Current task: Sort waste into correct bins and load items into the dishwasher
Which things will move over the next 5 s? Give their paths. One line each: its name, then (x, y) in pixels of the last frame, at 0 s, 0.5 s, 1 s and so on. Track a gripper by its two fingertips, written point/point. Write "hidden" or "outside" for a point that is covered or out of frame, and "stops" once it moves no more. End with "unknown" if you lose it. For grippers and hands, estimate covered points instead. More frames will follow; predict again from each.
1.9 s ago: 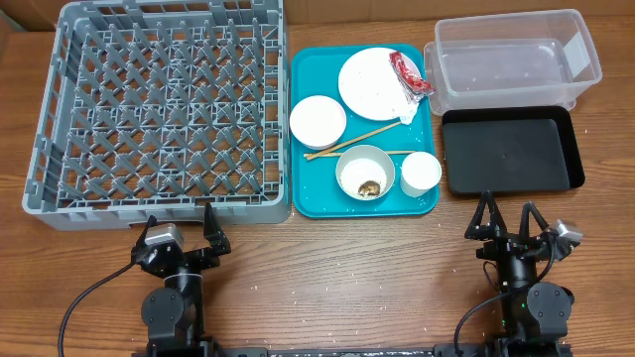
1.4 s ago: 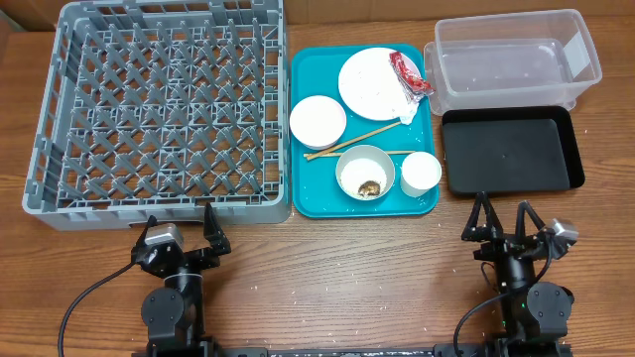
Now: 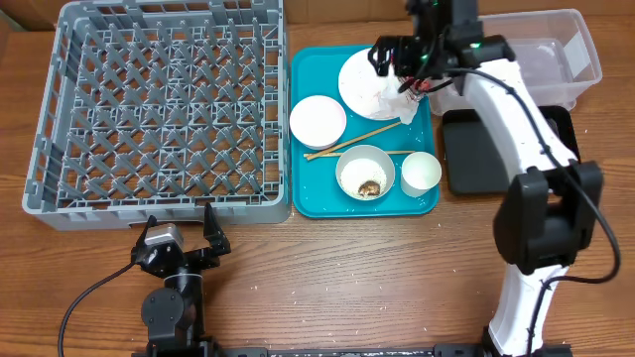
crumpled white napkin: (400, 98) (399, 98) (396, 97) (418, 76) (483, 22) (487, 71) stops
red wrapper: (410, 76) hidden hidden hidden hidden hidden (536, 76) stops
grey-white bowl: (365, 173) (365, 173) (365, 173) (365, 173) (365, 173) (365, 173) (365, 173) (365, 173) (365, 173) (368, 157) (434, 144)
white rice: (363, 178) (363, 178) (363, 178) (363, 178) (363, 178) (363, 178) (363, 178) (363, 178) (363, 178) (367, 163) (435, 151)
brown food scrap: (369, 188) (369, 188) (369, 188) (369, 188) (369, 188) (369, 188) (369, 188) (369, 188) (369, 188) (373, 170) (440, 157)
robot's right gripper: (370, 58)/(410, 57) (370, 83)/(411, 73) (366, 97)/(403, 92) (381, 73)/(382, 73) (513, 13)/(513, 13) (473, 17)/(511, 45) (331, 144)/(366, 135) (334, 171)/(354, 165) (337, 185)/(344, 184) (341, 157)/(341, 157) (449, 129)/(449, 129)

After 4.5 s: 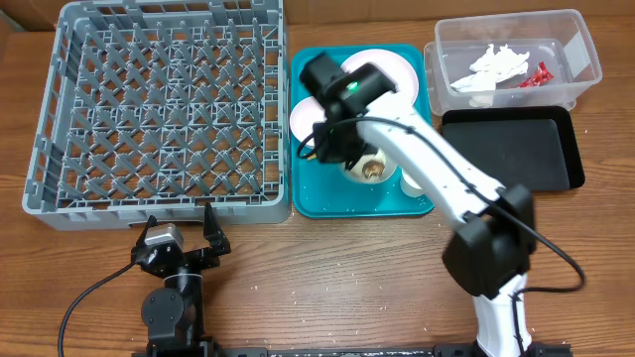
grey-white bowl: (368, 157) (434, 144) (488, 133) (493, 129) (498, 125) (509, 116) (510, 112) (405, 128) (359, 181) (354, 181) (352, 181)
white rice: (367, 163) (435, 151) (490, 143) (491, 152) (493, 161) stops
brown food scrap: (373, 170) (440, 157) (496, 151) (504, 165) (512, 179) (512, 179) (512, 179) hidden (512, 179) hidden (512, 179)
robot's right gripper: (341, 157)/(341, 157) (449, 129)/(449, 129) (478, 123)/(478, 123) (500, 119)/(500, 119) (514, 111)/(514, 111) (521, 101)/(521, 101) (519, 98)/(519, 98) (382, 130)/(382, 130) (334, 186)/(335, 186) (343, 136)/(359, 135) (414, 139)/(437, 144)

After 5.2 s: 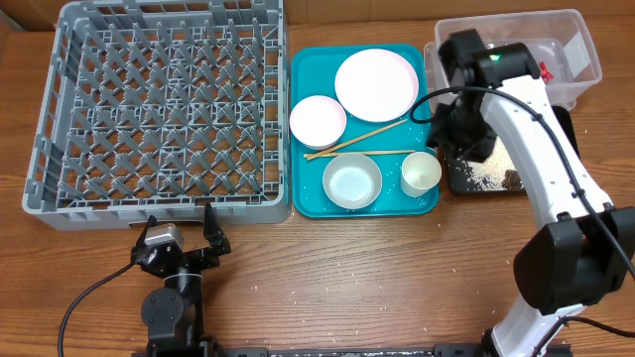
white cup: (421, 174) (421, 174) (423, 176) (411, 125) (376, 96) (357, 80) (331, 79) (295, 101) (299, 102) (245, 68) (206, 49)
robot's left gripper: (156, 219)/(206, 206) (156, 219)/(206, 206) (156, 219)/(206, 206) (152, 211)/(203, 199) (212, 190)/(248, 207) (275, 90)/(276, 100) (297, 116)/(292, 93) (297, 117)/(292, 93) (297, 114)/(294, 98) (226, 76)/(222, 70) (181, 49)/(181, 27)
robot's right gripper: (439, 151)/(466, 158) (430, 167)/(452, 174) (439, 183)/(439, 183) (430, 133)/(430, 133) (393, 103)/(393, 103) (384, 93)/(385, 93) (336, 85)/(336, 85) (308, 107)/(308, 107) (306, 107)/(311, 110) (365, 107)/(382, 117) (388, 119)/(417, 128)

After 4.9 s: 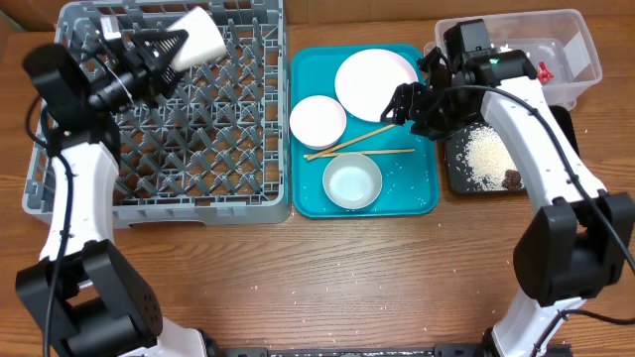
grey-white bowl: (352, 181) (352, 181) (352, 181) (352, 181) (352, 181) (352, 181) (352, 181) (355, 181) (344, 137) (281, 98) (203, 67)
white cup: (195, 39) (235, 76) (251, 149) (255, 169) stops
robot's left gripper: (190, 58)/(187, 39) (212, 88)/(234, 71) (231, 149)/(261, 143) (240, 169)/(271, 164) (228, 159)/(276, 151) (274, 113)/(318, 112) (317, 157)/(349, 162) (323, 176)/(336, 179) (327, 151)/(327, 151) (201, 66)/(201, 66) (182, 66)/(182, 66)
robot's right gripper: (382, 119)/(410, 128) (395, 126)/(430, 135) (397, 127)/(437, 137) (397, 128)/(438, 138) (396, 129)/(436, 139) (420, 120)/(461, 136) (478, 107)/(518, 135) stops

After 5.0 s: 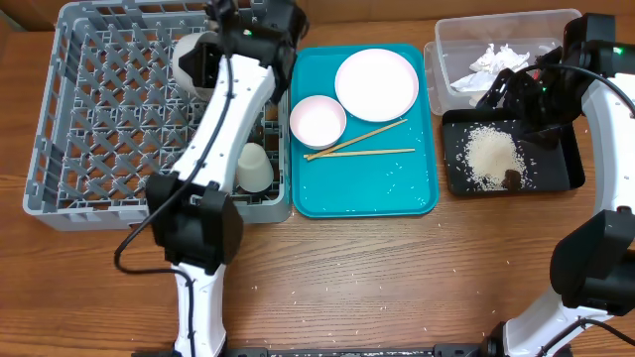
grey-white bowl: (197, 65) (216, 79) (229, 83) (232, 85) (239, 87) (236, 89) (233, 91) (234, 96) (254, 117) (259, 122) (259, 122)
robot's left gripper: (184, 67)/(184, 67) (207, 74)/(207, 74) (215, 79)/(215, 79) (213, 86)/(213, 86) (236, 85)/(237, 85) (228, 76)/(228, 76) (223, 88)/(223, 88) (221, 89)/(221, 89) (223, 109)/(250, 121) (278, 79)/(320, 97) (328, 49)/(362, 81)

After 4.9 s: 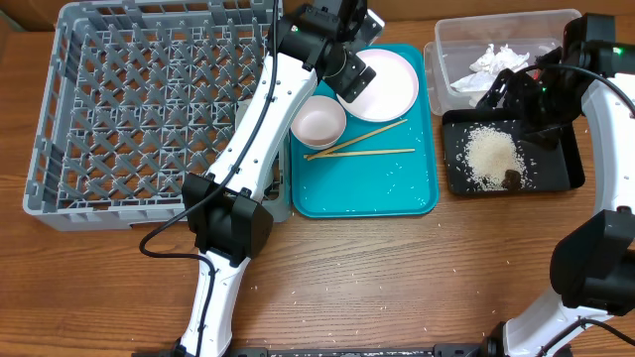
small pink bowl: (317, 122) (317, 122) (317, 121) (317, 120) (317, 118) (317, 118) (319, 122) (329, 99) (282, 51) (219, 30) (220, 38)
robot's left gripper: (324, 50)/(359, 81) (333, 59)/(363, 91) (301, 86)/(325, 112) (310, 107)/(320, 119) (310, 87)/(328, 109) (311, 85)/(324, 101) (314, 98)/(322, 109) (317, 103)/(317, 103) (237, 0)/(237, 0) (210, 28)/(210, 29) (210, 29)/(210, 29)

